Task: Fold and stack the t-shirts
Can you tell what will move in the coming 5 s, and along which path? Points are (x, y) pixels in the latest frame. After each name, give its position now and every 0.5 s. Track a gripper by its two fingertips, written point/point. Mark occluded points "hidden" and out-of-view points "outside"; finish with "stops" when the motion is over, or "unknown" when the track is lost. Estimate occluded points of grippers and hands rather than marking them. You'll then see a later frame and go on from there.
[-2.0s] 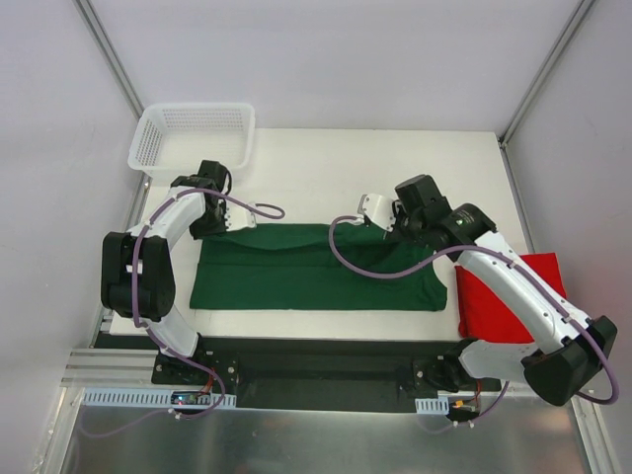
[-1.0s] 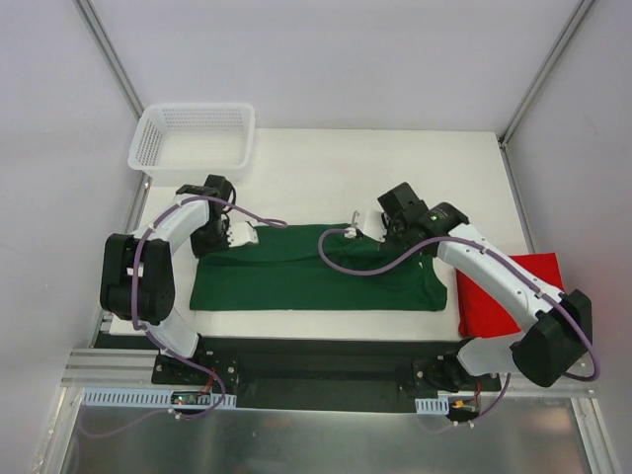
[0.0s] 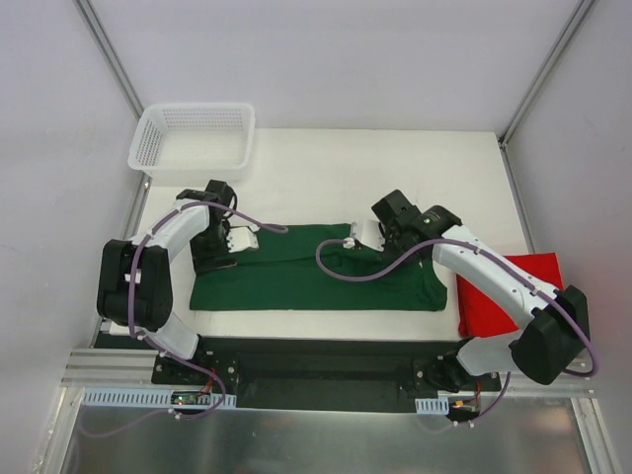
robot's left gripper: (197, 250)/(200, 273) (203, 246)/(208, 270) (200, 205)/(226, 227) (182, 208)/(213, 227) (175, 210)/(208, 229) (176, 211)/(209, 229) stops
robot's right gripper: (410, 251)/(411, 248) (396, 251)/(408, 216) (367, 238)/(377, 223) (363, 240)/(371, 229) (368, 243)/(371, 238) (365, 253)/(365, 253) (356, 285)/(356, 285) (352, 302)/(352, 301) (354, 306)/(357, 290) (385, 278)/(394, 265) (400, 290)/(403, 285)

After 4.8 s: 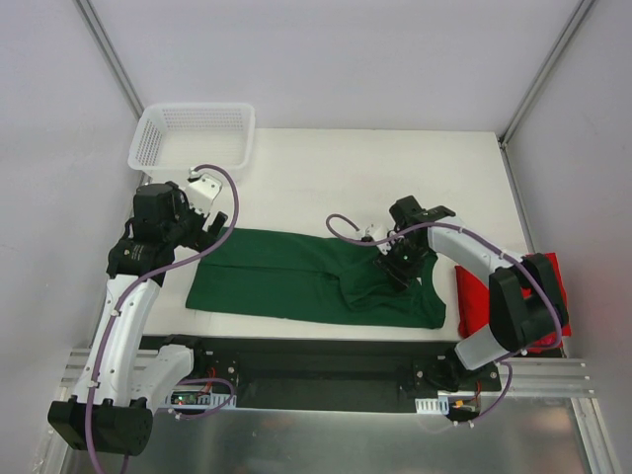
robot's left gripper: (180, 211)/(212, 230) (182, 211)/(214, 231) (182, 211)/(214, 231) (184, 212)/(215, 232) (184, 212)/(215, 232) (184, 212)/(216, 232) (184, 211)/(215, 232) (184, 213)/(216, 234) (184, 213)/(216, 234) (185, 214)/(216, 234) (200, 210)/(227, 228)
robot's right gripper: (397, 290)/(402, 281) (405, 302)/(407, 298) (403, 313)/(408, 302) (406, 305)/(413, 289) (406, 306)/(406, 305) (400, 321)/(403, 307) (388, 292)/(395, 275) (392, 300)/(395, 292) (396, 320)/(397, 316) (392, 310)/(399, 280) (402, 263)/(421, 239)

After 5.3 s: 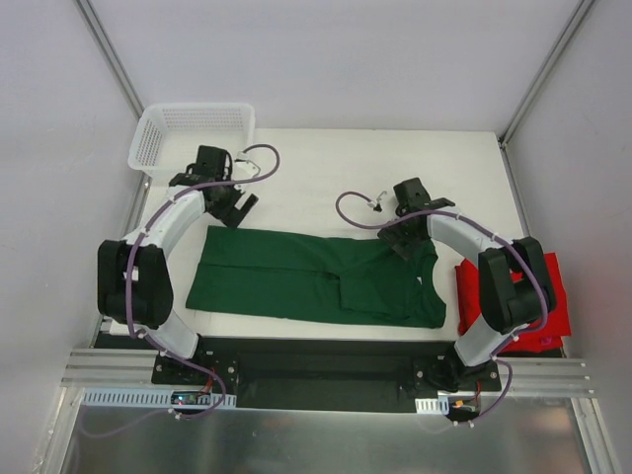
green t-shirt: (316, 278) (316, 278) (316, 278) (316, 278) (317, 277) (317, 275) (315, 274) (314, 272) (315, 270) (312, 267) (311, 267)
robot's left gripper: (214, 203)/(238, 222) (269, 196)/(285, 222) (294, 202)/(306, 231) (303, 211)/(314, 240) (305, 215)/(314, 243) (305, 211)/(314, 240) (299, 210)/(308, 238) (295, 209)/(305, 237) (289, 207)/(300, 235) (283, 203)/(294, 230) (269, 196)/(282, 222)
robot's right gripper: (406, 253)/(427, 229) (405, 266)/(425, 242) (412, 282)/(430, 257) (412, 283)/(429, 257) (410, 287)/(427, 261) (412, 286)/(428, 258) (408, 247)/(429, 222) (407, 246)/(427, 222) (414, 241)/(434, 217) (419, 250)/(439, 226) (416, 252)/(436, 227)

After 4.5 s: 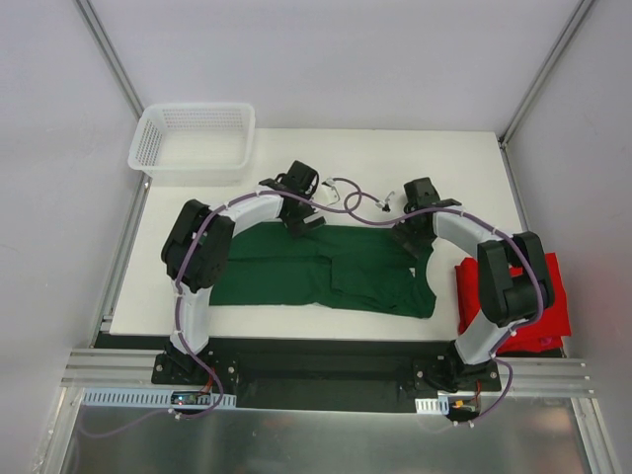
robot's left gripper: (282, 203)/(294, 230) (269, 196)/(282, 222) (252, 196)/(265, 225) (227, 221)/(241, 250) (226, 251)/(233, 283) (226, 257)/(232, 287) (222, 257)/(229, 288) (216, 246)/(232, 272) (219, 256)/(238, 278) (216, 260)/(235, 283) (224, 277)/(239, 304)
robot's right gripper: (419, 250)/(439, 226) (416, 252)/(436, 227) (418, 251)/(438, 227) (420, 251)/(439, 226) (419, 251)/(437, 226) (419, 251)/(437, 226) (416, 242)/(437, 215) (377, 262)/(397, 239) (378, 290)/(395, 269) (379, 281)/(395, 259) (389, 259)/(408, 239)

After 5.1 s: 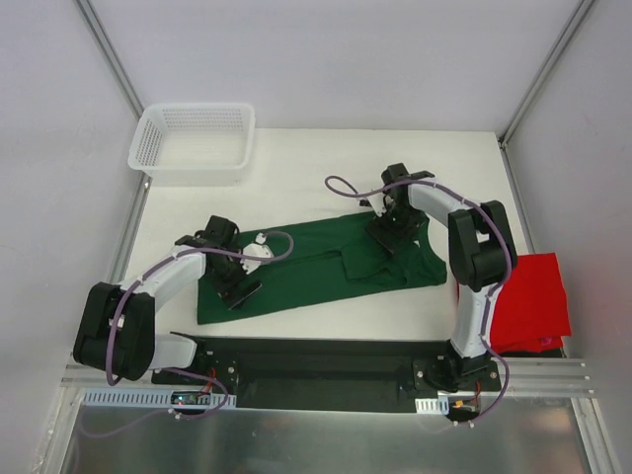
green t-shirt: (320, 263) (324, 261) (329, 259) stops
robot's left gripper: (226, 278)/(241, 306) (243, 289)/(254, 318) (268, 305)/(270, 336) (257, 276)/(265, 309) (244, 236)/(261, 263) (237, 245)/(255, 273) stops
robot's right gripper: (390, 257)/(409, 237) (396, 236)/(414, 216) (399, 219)/(417, 197) (396, 196)/(419, 175) (389, 222)/(410, 201) (391, 198)/(412, 176) (404, 218)/(425, 195) (404, 232)/(422, 212) (403, 230)/(412, 220) (402, 227)/(403, 226) (406, 230)/(406, 229)

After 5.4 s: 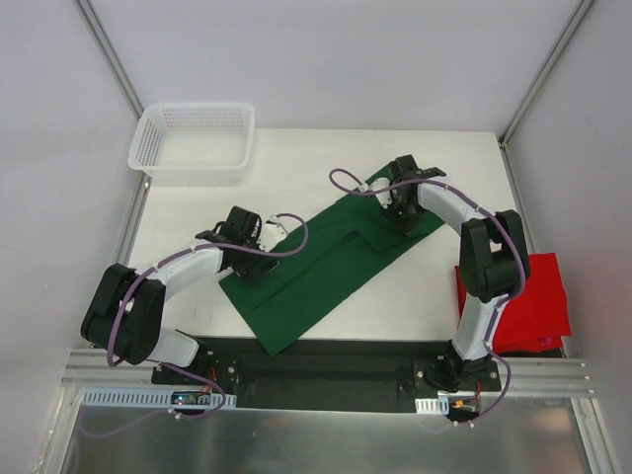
green t-shirt: (333, 257) (333, 257) (334, 257) (334, 258) (335, 260) (342, 253) stops
robot's left gripper: (237, 249)/(255, 276) (237, 249)/(255, 276) (241, 249)/(258, 277) (253, 254)/(263, 285) (257, 283)/(261, 316) (272, 310)/(267, 343) (275, 278)/(276, 314) (269, 245)/(278, 279) (279, 242)/(285, 274) (288, 244)/(290, 277) (296, 251)/(294, 284)
robot's right gripper: (405, 235)/(406, 234) (396, 245)/(411, 227) (391, 221)/(409, 204) (392, 220)/(407, 202) (386, 211)/(401, 191) (377, 198)/(389, 175) (376, 179)/(394, 155) (395, 191)/(415, 170) (390, 192)/(409, 173) (390, 195)/(407, 175) (387, 189)/(401, 166)

